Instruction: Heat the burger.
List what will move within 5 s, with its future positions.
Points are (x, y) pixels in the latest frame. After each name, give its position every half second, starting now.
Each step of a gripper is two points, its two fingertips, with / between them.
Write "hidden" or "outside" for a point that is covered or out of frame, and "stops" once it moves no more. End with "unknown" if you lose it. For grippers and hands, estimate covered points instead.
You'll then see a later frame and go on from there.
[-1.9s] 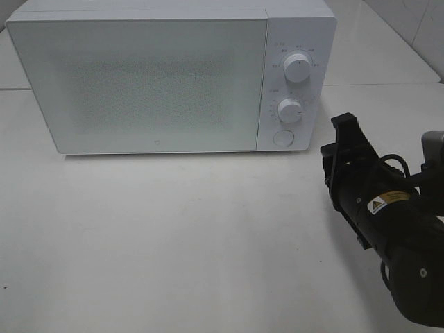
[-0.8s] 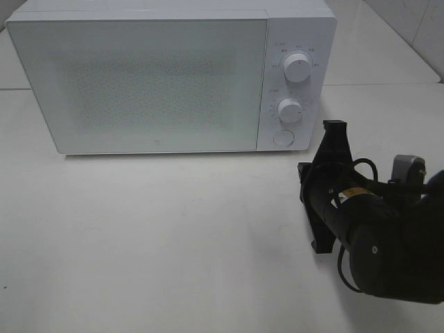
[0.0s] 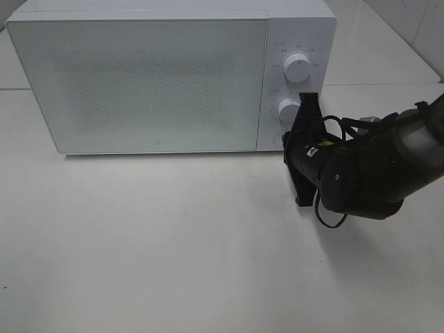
white microwave door: (144, 83) (144, 83) (144, 83) (143, 88) (130, 117) (86, 153) (71, 165) stops
right gripper: (285, 136)/(287, 141) (280, 135)/(282, 139) (283, 133)/(285, 138) (281, 134)/(283, 139) (280, 134)/(281, 139) (280, 134)/(281, 138) (280, 135)/(282, 139) (281, 144)/(282, 149) (274, 148)/(276, 153) (264, 182)/(266, 191) (309, 173)/(323, 186)

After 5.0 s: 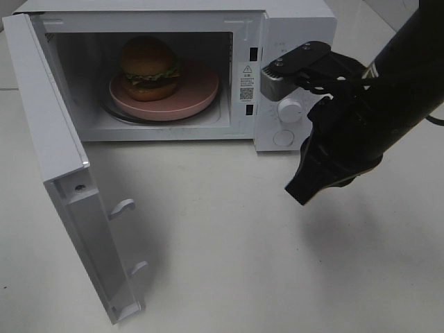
right gripper: (309, 173)/(323, 186) (305, 180)/(312, 192) (295, 170)/(302, 187) (285, 156)/(294, 179) (274, 142)/(285, 171) (234, 125)/(246, 157) (194, 108)/(207, 143) (175, 106)/(184, 139) (166, 104)/(170, 134) (170, 104)/(172, 126) (175, 111)/(177, 118)

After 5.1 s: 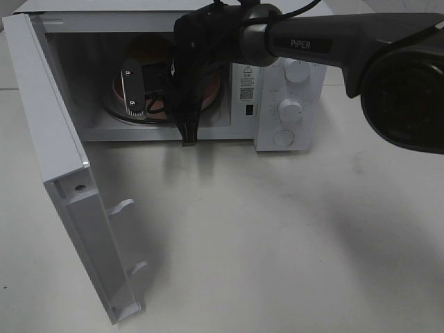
pink plate: (166, 88) (164, 94) (161, 100) (162, 106) (175, 116) (203, 126) (232, 138) (271, 147) (320, 151) (400, 142) (436, 146)
burger: (153, 66) (148, 71) (144, 76) (143, 81) (155, 91) (179, 102) (206, 110) (240, 116) (286, 115) (364, 101) (418, 100)
right gripper: (175, 111)/(176, 118) (178, 118)/(179, 124) (181, 124)/(182, 131) (190, 131)/(191, 138) (210, 142)/(212, 149) (242, 153)/(245, 161) (274, 170)/(279, 180) (312, 191)/(318, 204) (356, 205)/(364, 220) (421, 197)/(423, 212) outside

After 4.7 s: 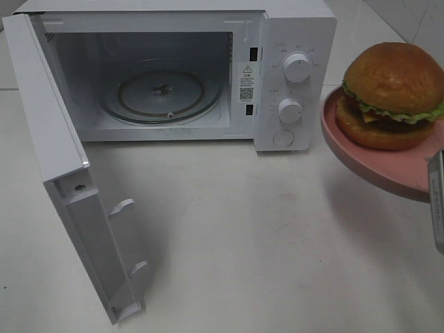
pink plate: (429, 139) (440, 149) hidden hidden hidden hidden (443, 225) stops
burger: (393, 96) (431, 102) hidden hidden hidden hidden hidden hidden hidden hidden hidden
right gripper: (443, 193)/(443, 208) outside outside (443, 232)/(443, 241) (443, 232)/(443, 242) (441, 232)/(442, 242) (440, 231)/(441, 242) (430, 223)/(424, 239) (420, 215)/(407, 236) (427, 213)/(416, 235) (443, 215)/(443, 236)

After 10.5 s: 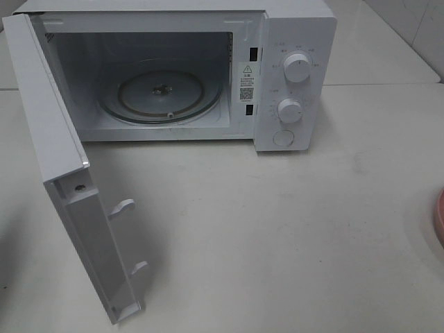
white microwave door: (71, 165) (71, 165) (112, 137) (138, 109) (144, 91) (144, 85) stops
left gripper: outside (28, 124)/(31, 130) (75, 114)/(79, 119) (118, 94)/(122, 98) (149, 68)/(154, 71) (173, 61)/(179, 64) (187, 65)/(193, 68) (179, 111)/(185, 114) (197, 205)/(204, 211) outside outside

